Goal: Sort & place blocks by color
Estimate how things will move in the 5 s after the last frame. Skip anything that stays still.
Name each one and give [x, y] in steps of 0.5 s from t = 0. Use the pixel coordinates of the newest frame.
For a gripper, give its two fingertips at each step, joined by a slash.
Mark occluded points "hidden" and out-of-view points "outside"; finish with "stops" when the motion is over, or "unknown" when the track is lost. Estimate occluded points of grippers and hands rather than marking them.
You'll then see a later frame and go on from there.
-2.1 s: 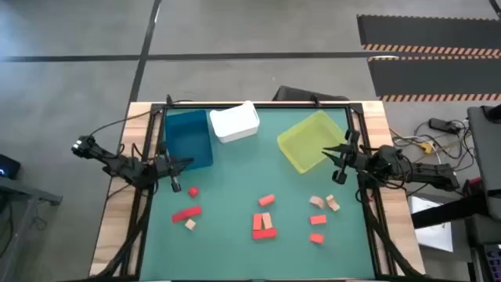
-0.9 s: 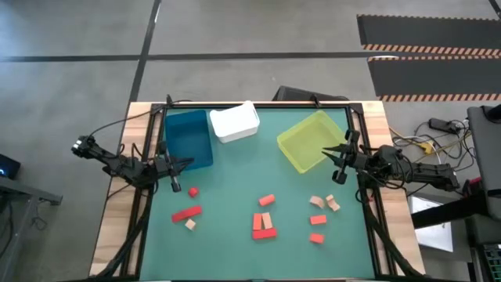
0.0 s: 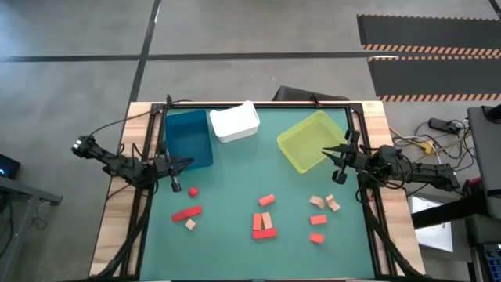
robot's left gripper: [194, 160]/[194, 160] [194, 160]/[194, 160] [195, 163]/[195, 163] [191, 159]/[191, 159] [190, 156]/[190, 156] [192, 153]/[192, 153] [190, 151]/[190, 151] [175, 138]/[175, 138] stops
robot's right gripper: [316, 154]/[317, 152] [316, 154]/[317, 152] [316, 155]/[316, 153] [318, 154]/[318, 152] [319, 146]/[319, 144] [307, 143]/[307, 141] [287, 146]/[287, 143] [275, 162]/[275, 159] [270, 177]/[270, 175] [272, 197]/[272, 195] [268, 202]/[267, 199]

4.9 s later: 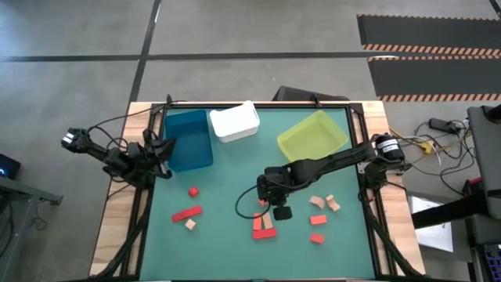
robot's left gripper: [178, 140]/[178, 140] [170, 135]/[170, 135] [167, 133]/[167, 133] stops
robot's right gripper: [269, 202]/[268, 199] [265, 208]/[262, 198] [262, 208]/[261, 197] [263, 207]/[262, 198] [262, 204]/[261, 197] [262, 200]/[262, 195] [262, 171]/[265, 166] [284, 140]/[288, 136] [302, 138]/[307, 135] stops

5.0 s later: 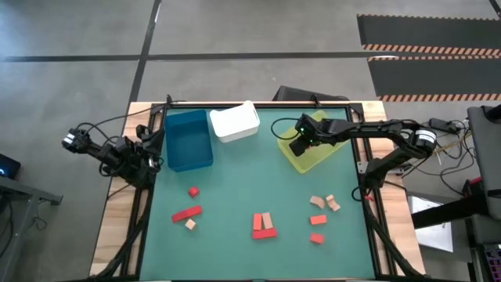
robot's left gripper: [166, 132]/[166, 132] [166, 132]/[166, 132] [166, 133]/[166, 133] [173, 138]/[173, 138] [186, 148]/[186, 148] [199, 151]/[199, 151] [219, 167]/[219, 167] [205, 212]/[205, 212] [201, 199]/[201, 199] [194, 191]/[200, 196] [189, 189]/[196, 196]
robot's right gripper: [300, 141]/[304, 138] [298, 141]/[303, 138] [296, 143]/[304, 138] [296, 138]/[302, 132] [286, 151]/[288, 143] [292, 159]/[293, 152] [300, 155]/[300, 149] [304, 151]/[305, 147] stops

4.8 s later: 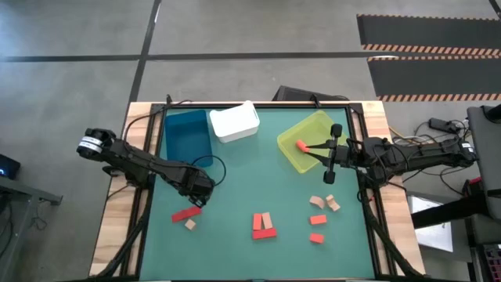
robot's left gripper: [188, 190]/[196, 197] [190, 189]/[197, 196] [192, 190]/[199, 196] [194, 192]/[198, 196] [209, 202]/[212, 207] [221, 188]/[222, 194] [214, 149]/[216, 155] [197, 133]/[197, 139] [193, 126]/[194, 131] [190, 126]/[191, 132] [189, 131]/[190, 137]
robot's right gripper: [304, 152]/[304, 148] [304, 152]/[304, 148] [304, 153]/[304, 149] [304, 153]/[304, 149] [305, 158]/[305, 154] [315, 159]/[315, 155] stops

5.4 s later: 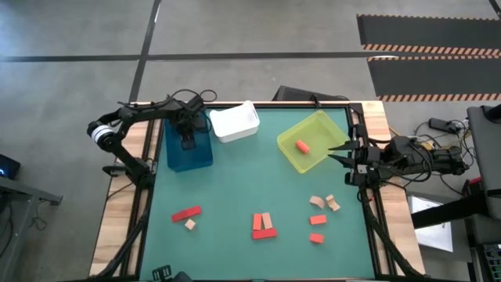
robot's left gripper: [189, 131]/[190, 137] [185, 128]/[187, 135] [197, 123]/[201, 131] [222, 129]/[226, 138] [224, 134]/[227, 143] stops
robot's right gripper: [317, 159]/[318, 155] [317, 158]/[318, 154] [313, 160]/[313, 156] [302, 165]/[301, 162] [303, 179]/[303, 176] [319, 189]/[320, 187] [318, 198]/[321, 195] [316, 204]/[323, 193] [317, 206]/[323, 195] [315, 205]/[319, 198] [315, 205]/[317, 199]

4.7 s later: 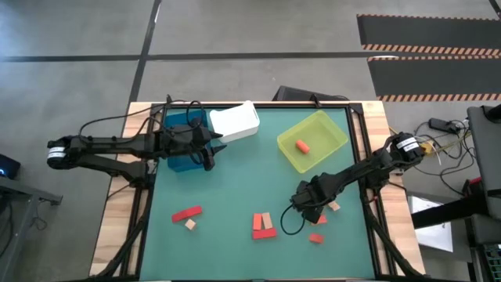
natural wood arch block: hidden hidden hidden [269, 157] [243, 120] hidden hidden hidden hidden hidden hidden
robot's left gripper: [223, 136]/[226, 144] [223, 135]/[226, 144] [223, 127]/[227, 136] [209, 119]/[213, 128] [205, 120]/[209, 130] stops
robot's right gripper: [316, 205]/[318, 199] [313, 205]/[316, 199] [296, 193]/[299, 186] [273, 163]/[275, 156] [241, 118]/[243, 111] [237, 107]/[239, 100] [237, 114]/[238, 108] [236, 115]/[238, 110] [236, 114]/[239, 110] [235, 119]/[239, 115] [235, 119]/[239, 115]

